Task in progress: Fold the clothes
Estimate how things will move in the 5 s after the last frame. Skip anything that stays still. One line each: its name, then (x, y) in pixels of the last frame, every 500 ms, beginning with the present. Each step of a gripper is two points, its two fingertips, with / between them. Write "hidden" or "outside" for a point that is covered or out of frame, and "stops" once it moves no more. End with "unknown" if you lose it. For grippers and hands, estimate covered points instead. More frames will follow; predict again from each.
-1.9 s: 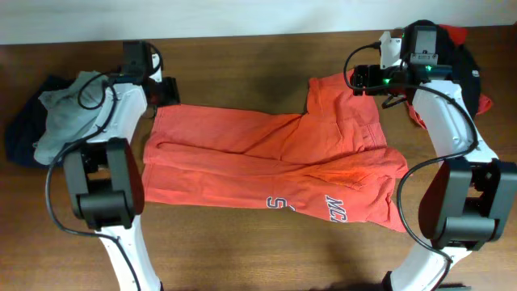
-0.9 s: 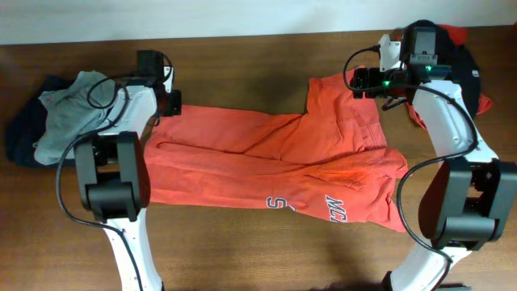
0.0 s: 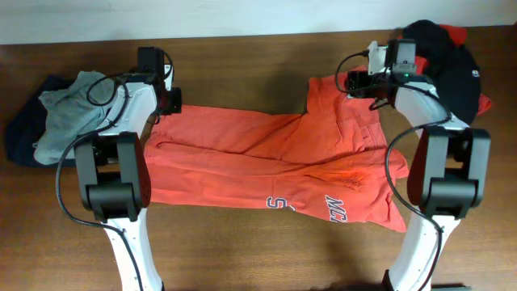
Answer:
robot's left gripper: (166, 105)/(166, 105) (168, 105)/(168, 105) (166, 105)/(166, 105) (166, 100)/(166, 100) (164, 88)/(164, 88) (150, 88)/(150, 88) (142, 100)/(142, 100) (145, 120)/(145, 120) (146, 128)/(147, 128) (132, 132)/(159, 129) (136, 131)/(168, 128)
robot's right gripper: (345, 83)/(372, 82) (344, 81)/(368, 81) (352, 79)/(362, 80) (357, 83)/(358, 83) (372, 56)/(372, 56) (393, 95)/(393, 95) (404, 112)/(404, 112) (393, 143)/(393, 143) (401, 157)/(405, 159) (400, 157)/(417, 164) (390, 131)/(405, 138)

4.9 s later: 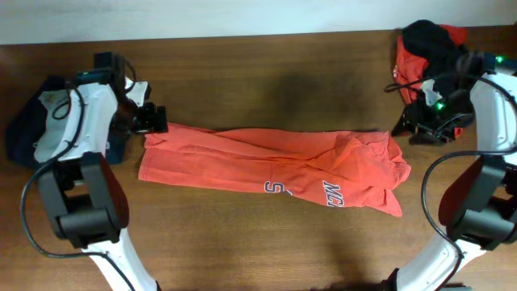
red T-shirt with lettering: (279, 164) (279, 164) (279, 164) (279, 164) (279, 165) (279, 165) (281, 165) (282, 165) (268, 163) (252, 154) (270, 158)
robot's left gripper: (133, 133)/(167, 129) (137, 122)/(168, 123) (150, 134)/(176, 135) (151, 145)/(176, 146) (147, 153)/(171, 154) (140, 151)/(162, 150) (171, 144)/(175, 144) (171, 144)/(173, 144) (149, 139)/(151, 139) (144, 119)/(146, 119) (204, 121)/(206, 121)
robot's right gripper: (392, 133)/(408, 140) (381, 127)/(396, 133) (376, 127)/(391, 133) (375, 127)/(392, 133) (375, 127)/(392, 133) (375, 126)/(393, 131) (374, 127)/(393, 133) (374, 127)/(393, 133) (380, 126)/(399, 133) stops

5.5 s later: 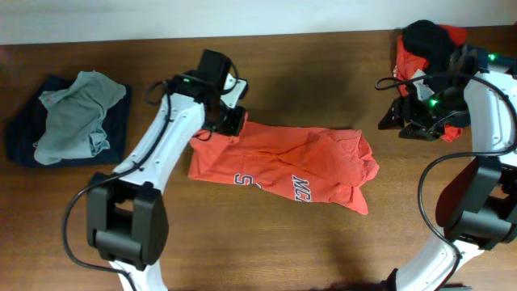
red T-shirt with lettering: (284, 162) (286, 162) (287, 162) (288, 162) (288, 162) (288, 162) (288, 163) (300, 162) (315, 159) (283, 154) (250, 154)
robot's left gripper: (235, 127)/(237, 128) (258, 137)/(261, 138) (262, 138)/(287, 148) (245, 140)/(272, 149) (243, 122)/(273, 130) (202, 100)/(236, 102) (172, 104)/(207, 103) (164, 109)/(199, 107) (163, 109)/(199, 107) (146, 109)/(183, 106) (132, 107)/(170, 102)
robot's right gripper: (379, 127)/(399, 135) (379, 127)/(399, 135) (379, 127)/(399, 135) (379, 128)/(399, 137) (372, 151)/(391, 162) (353, 167)/(371, 175) (343, 170)/(345, 171) (371, 171)/(371, 171) (371, 150)/(371, 151) (297, 127)/(297, 127) (250, 128)/(251, 128)

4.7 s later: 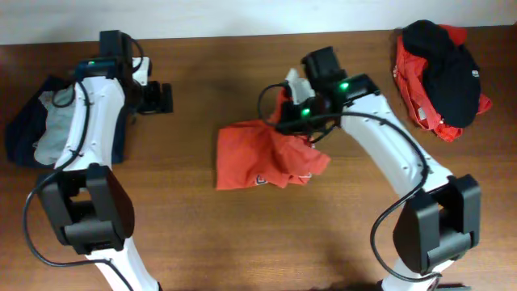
red T-shirt with lettering: (267, 152) (239, 156) (239, 156) (238, 156) (238, 156) (238, 157) (238, 157) (238, 157) (233, 156) (218, 161) (206, 172)
robot's left gripper: (132, 110)/(170, 105) (132, 106)/(170, 101) (129, 104)/(167, 99) (127, 104)/(165, 99) (100, 110)/(136, 98) (102, 111)/(138, 99) stops
robot's right gripper: (278, 127)/(278, 127) (227, 142)/(238, 140) (203, 162)/(221, 155) (242, 137)/(265, 128) (241, 138)/(259, 132) (234, 147)/(252, 145) (232, 138)/(249, 137) (234, 129)/(241, 129) (224, 121)/(225, 121) (199, 137)/(200, 137) (183, 184)/(214, 171)

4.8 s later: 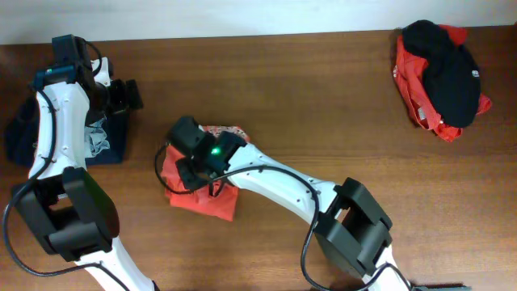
red T-shirt with lettering: (206, 172) (207, 171) (207, 171) (207, 171) (208, 173) (208, 185) (208, 193) stops
robot's left gripper: (104, 113)/(140, 101) (104, 112)/(140, 100) (104, 112)/(140, 100) (104, 112)/(140, 100) (104, 112)/(140, 100) (104, 111)/(140, 99) (103, 109)/(140, 97) (112, 116)/(147, 104) (164, 131)/(199, 130) (201, 149)/(213, 152) (213, 171)/(213, 171)
robot's right gripper: (187, 175)/(200, 170) (192, 163)/(224, 152) (203, 153)/(224, 149) (208, 158)/(226, 156) (226, 167)/(226, 167) (208, 195)/(208, 194) (187, 215)/(218, 199) (225, 142)/(262, 133) (297, 107)/(333, 107) (331, 97)/(366, 103) (330, 96)/(366, 101)

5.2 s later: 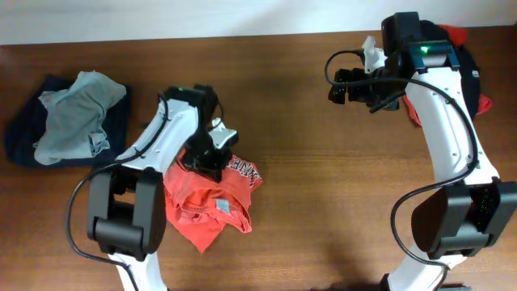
red T-shirt with lettering: (208, 193) (210, 186) (216, 161) (215, 155) stops
robot's left gripper: (219, 180)/(219, 180) (218, 170)/(218, 170) (219, 140)/(219, 140) (220, 135)/(226, 130) (196, 126)/(211, 114) (191, 172)/(206, 156) (204, 182)/(219, 165) (201, 187)/(216, 168) (193, 195)/(217, 166) (190, 186)/(213, 154) (196, 199)/(210, 165)

